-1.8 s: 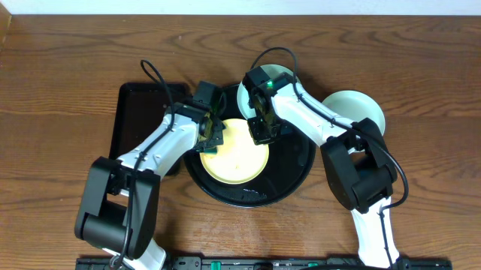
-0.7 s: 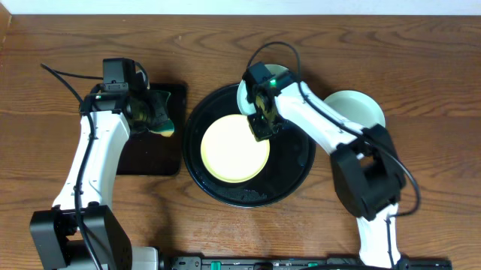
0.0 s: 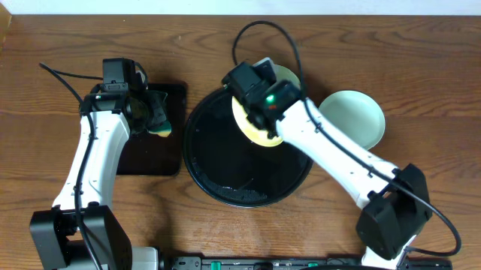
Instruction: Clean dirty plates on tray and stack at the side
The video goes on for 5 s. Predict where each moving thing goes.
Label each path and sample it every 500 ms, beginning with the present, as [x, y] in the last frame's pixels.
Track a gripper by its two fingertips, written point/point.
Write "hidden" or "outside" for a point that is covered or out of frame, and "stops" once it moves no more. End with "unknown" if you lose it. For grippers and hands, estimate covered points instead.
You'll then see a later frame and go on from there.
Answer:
yellow plate: [261, 116] [263, 96] [249, 137] [242, 155] [242, 155] [240, 154] [238, 154] [240, 151] [242, 149] stops
green and yellow sponge: [159, 115] [159, 115] [159, 115] [159, 115] [160, 115] [161, 115] [162, 115] [189, 126] [217, 137] [228, 153] [242, 157]
robot's left gripper: [156, 117]/[158, 116] [156, 117]/[158, 116] [156, 117]/[158, 116] [156, 117]/[158, 116] [156, 117]/[158, 116] [156, 117]/[158, 116] [160, 117]/[162, 116] [189, 123]/[191, 123] [220, 138]/[222, 138] [226, 158]/[227, 158] [244, 164]/[245, 165]
robot's right gripper: [285, 98]/[285, 98] [280, 94]/[280, 94] [268, 131]/[270, 130] [256, 135]/[270, 128] [262, 139]/[269, 135] [263, 139]/[268, 137] [267, 139]/[267, 139] [274, 140]/[274, 140] stops

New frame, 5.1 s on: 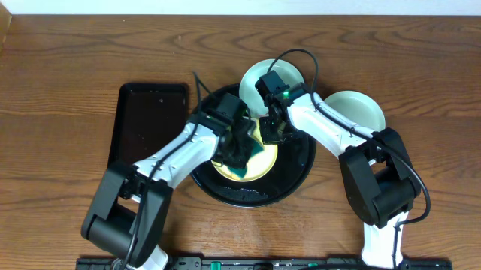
yellow plate: [243, 149] [242, 143] [242, 144] [241, 144] [241, 148] [241, 153] [242, 158] [267, 146] [309, 124] [356, 104] [349, 117]
green and yellow sponge: [245, 157] [224, 134] [223, 133] [192, 119] [169, 112] [167, 113] [164, 114] stops
robot's left gripper: [241, 159]/[242, 160] [225, 139]/[227, 139] [238, 141]/[239, 140] [181, 107]/[183, 106] [166, 111]/[168, 110] [160, 111]/[162, 110] [157, 113]/[159, 113] stops
robot's right gripper: [275, 139]/[275, 139] [274, 139]/[274, 139] [274, 139]/[274, 139] [274, 135]/[274, 135] [314, 97]/[314, 97] [279, 129]/[288, 128] [271, 148]/[271, 148] [297, 117]/[297, 117] [355, 94]/[355, 94] [392, 107]/[392, 107] [370, 115]/[384, 119]

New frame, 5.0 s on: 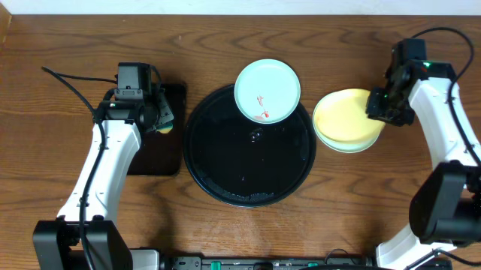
mint green plate: [268, 91] [268, 91] [268, 91] [261, 103] [252, 118] [250, 121] [250, 121] [250, 121] [252, 123] [247, 123] [247, 123]
green and yellow sponge: [163, 115] [163, 115] [163, 115] [163, 115] [163, 115] [163, 115] [163, 115] [163, 115] [165, 114] [198, 119] [224, 127]
robot's left gripper: [156, 114]/[158, 113] [156, 113]/[158, 112] [156, 113]/[158, 112] [156, 113]/[158, 112] [156, 113]/[158, 112] [156, 113]/[158, 112] [156, 113]/[158, 112] [156, 113]/[158, 112] [160, 113]/[162, 112] [204, 119]/[206, 118] [226, 130]/[228, 130]
robot's right gripper: [370, 115]/[384, 119] [332, 86]/[350, 90] [286, 98]/[304, 101] [279, 118]/[291, 119] [261, 141]/[277, 138] [264, 108]/[284, 103] [271, 116]/[288, 111] [280, 117]/[280, 117] [283, 122]/[283, 122] [277, 122]/[277, 122] [277, 122]/[277, 122]

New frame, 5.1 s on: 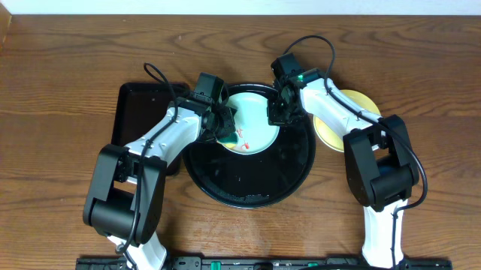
mint green plate: [247, 123] [247, 123] [247, 123] [247, 123] [246, 124] [245, 127] [244, 129] [250, 121] [261, 102] [271, 93] [290, 92]
green and yellow sponge: [228, 128] [239, 127] [238, 123] [237, 118] [226, 114] [207, 111] [188, 107] [176, 106] [170, 109] stops
robot's left gripper: [226, 130]/[228, 130] [238, 129]/[240, 129] [231, 121]/[233, 121] [243, 119]/[245, 119] [238, 129]/[240, 129] [230, 111]/[232, 111] [190, 121]/[192, 120] [156, 102]/[158, 101] [158, 108]/[160, 107] stops
robot's right gripper: [277, 122]/[277, 122] [277, 122]/[277, 122] [277, 122]/[277, 122] [277, 122]/[277, 122] [277, 123]/[277, 123] [277, 123]/[277, 123] [271, 126]/[271, 126] [282, 118]/[282, 118] [289, 96]/[289, 96] [292, 90]/[292, 90] [320, 87]/[320, 87]

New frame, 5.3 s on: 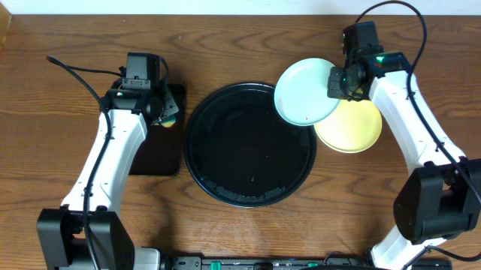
mint green plate: [308, 92] [334, 99] [339, 106] [343, 114] [347, 120] stops
green and yellow sponge: [167, 110] [167, 111] [165, 115] [164, 120] stops
robot's left gripper: [158, 108]/[160, 107] [158, 107]/[160, 106] [158, 107]/[160, 106] [147, 113]/[172, 102] stops
robot's right gripper: [341, 89]/[341, 89] [380, 106]/[380, 106] [379, 125]/[384, 127] [385, 113]/[395, 117] [384, 99]/[425, 114] [385, 100]/[430, 106] [360, 138]/[405, 132] [347, 156]/[387, 151] stops

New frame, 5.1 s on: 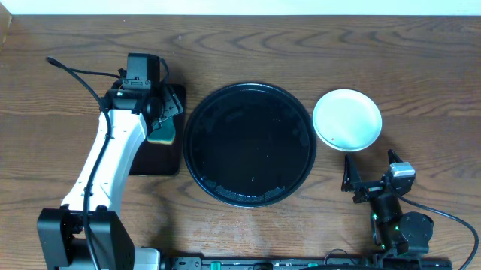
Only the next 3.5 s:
robot's left gripper: [145, 116]/[171, 104] [139, 102]/[168, 93] [134, 144]/[165, 141] [134, 159]/[164, 156] [128, 155]/[160, 152] stops

